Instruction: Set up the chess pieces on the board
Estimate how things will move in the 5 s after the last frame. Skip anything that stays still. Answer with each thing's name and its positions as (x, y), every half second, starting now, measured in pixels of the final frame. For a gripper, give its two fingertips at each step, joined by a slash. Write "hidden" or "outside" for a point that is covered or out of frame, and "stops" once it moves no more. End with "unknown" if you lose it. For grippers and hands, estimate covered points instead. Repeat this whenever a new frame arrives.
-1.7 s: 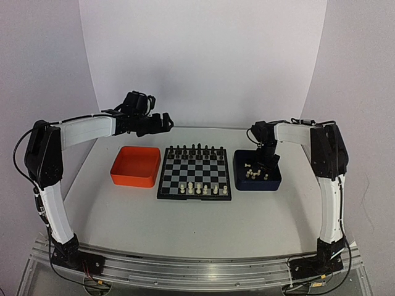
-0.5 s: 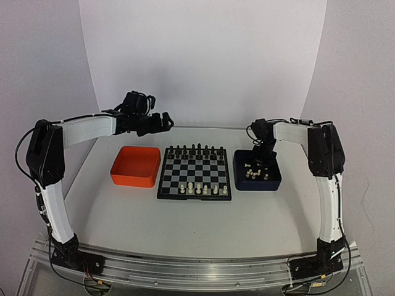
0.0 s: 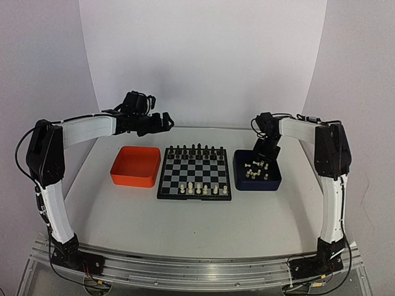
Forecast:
white chess knight: (261, 165) (261, 165) (261, 165) (261, 165) (262, 166) (262, 168) (261, 168) hidden hidden hidden (221, 141)
robot's left gripper: (154, 129)/(173, 124) (155, 130)/(174, 126) (154, 130)/(173, 125) (154, 130)/(173, 125) (154, 130)/(173, 125) (155, 131)/(174, 126) (157, 130)/(175, 124) (158, 130)/(176, 125) (160, 129)/(177, 124) (171, 126)/(185, 121) (205, 136)/(213, 137)
robot's right gripper: (260, 159)/(265, 161) (260, 162)/(265, 164) (260, 161)/(264, 163) (261, 161)/(264, 163) (262, 166)/(265, 167) (260, 168)/(265, 171) (258, 171)/(262, 173) (259, 171)/(262, 172) (260, 164)/(263, 165) (254, 151)/(256, 151) (227, 146)/(228, 147)

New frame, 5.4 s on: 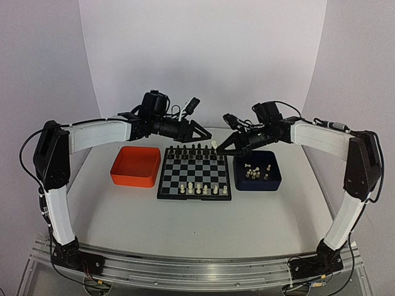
white chess knight: (214, 144) (212, 146) (212, 146) (212, 145) (211, 145) (201, 146) (168, 166) hidden hidden hidden hidden
robot's left gripper: (206, 138)/(211, 137) (208, 141)/(212, 139) (210, 142)/(212, 141) (210, 142)/(211, 141) (210, 143)/(210, 142) (195, 138)/(196, 138) (165, 165)/(166, 165) (168, 176)/(169, 176) (169, 181)/(170, 182) (171, 182)/(172, 182) (172, 186)/(173, 186)
robot's right gripper: (218, 151)/(218, 152) (215, 152)/(216, 153) (214, 149)/(215, 150) (214, 149)/(214, 150) (213, 150)/(214, 151) (213, 145)/(220, 153) (242, 153)/(260, 158) (254, 164)/(274, 168) (261, 163)/(282, 167) stops

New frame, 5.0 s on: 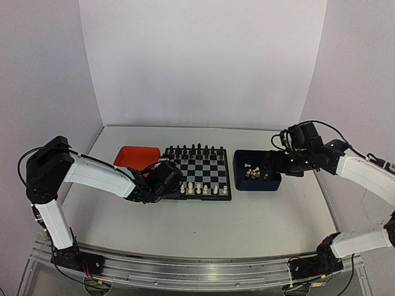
robot's left gripper: (172, 185)/(173, 185) (171, 188)/(173, 188) (170, 188)/(174, 188) (166, 189)/(175, 189) (156, 167)/(181, 164) (154, 130)/(181, 127) (141, 109)/(163, 102) (147, 104)/(168, 100) (154, 105)/(173, 102) (155, 108)/(175, 105) (156, 114)/(176, 111)
robot's right gripper: (261, 165)/(283, 168) (262, 166)/(283, 169) (262, 167)/(284, 169) (262, 167)/(284, 170) (262, 168)/(284, 170) (259, 159)/(281, 161) (253, 152)/(272, 153) (251, 159)/(268, 157) (258, 164)/(264, 155) (258, 164)/(260, 156) (258, 165)/(259, 157)

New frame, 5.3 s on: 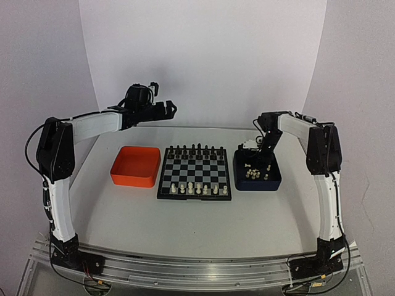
white chess rook: (256, 170) (256, 170) (256, 170) (256, 170) (257, 169) (257, 169) (257, 159) (254, 149) (241, 146) (234, 162) (232, 160)
robot's left gripper: (156, 113)/(175, 110) (155, 112)/(174, 108) (154, 112)/(174, 109) (154, 111)/(174, 109) (154, 108)/(174, 106) (154, 109)/(174, 106) (154, 113)/(173, 110) (152, 104)/(170, 99) (195, 120)/(211, 120) (214, 159)/(228, 158) (221, 165)/(230, 163)
robot's right gripper: (258, 168)/(259, 161) (259, 172)/(259, 166) (258, 172)/(258, 168) (256, 172)/(256, 168) (256, 171)/(256, 169) (257, 171)/(257, 169) (259, 169)/(259, 167) (260, 143)/(261, 141) (239, 156)/(240, 155) (236, 164)/(237, 163) (232, 164)/(233, 163)

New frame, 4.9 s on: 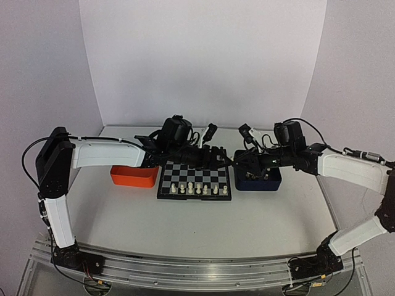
white chess rook: (233, 160) (231, 163) (229, 165) (228, 166) (224, 166) (203, 169) (160, 177) (162, 181) (164, 185) stops
robot's left gripper: (221, 165)/(231, 163) (223, 163)/(230, 161) (224, 164)/(229, 162) (226, 166)/(229, 165) (228, 165)/(229, 165) (198, 159)/(199, 159) (159, 175)/(161, 175) (160, 182)/(162, 182) (163, 183)/(165, 183) stops
robot's right gripper: (233, 164)/(234, 162) (230, 168)/(231, 166) (229, 169)/(230, 167) (229, 169)/(230, 167) (229, 169)/(231, 167) (236, 167)/(250, 156) (252, 173)/(271, 163) (254, 175)/(274, 165) stops

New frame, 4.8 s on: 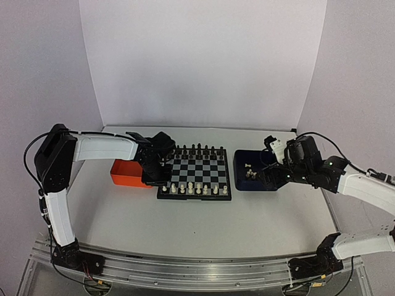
robot's left gripper: (163, 186)/(165, 186) (164, 187)/(165, 186) (161, 188)/(167, 187) (154, 173)/(171, 172) (147, 126)/(171, 121) (146, 114)/(167, 109) (145, 114)/(165, 109) (146, 118)/(166, 112) stops
robot's right gripper: (257, 176)/(276, 165) (257, 176)/(277, 165) (257, 178)/(276, 166) (257, 178)/(276, 167) (250, 163)/(271, 156) (259, 158)/(279, 159) (257, 160)/(272, 158) (260, 164)/(271, 162) (262, 166)/(270, 163) (263, 166)/(270, 165) (264, 168)/(269, 167)

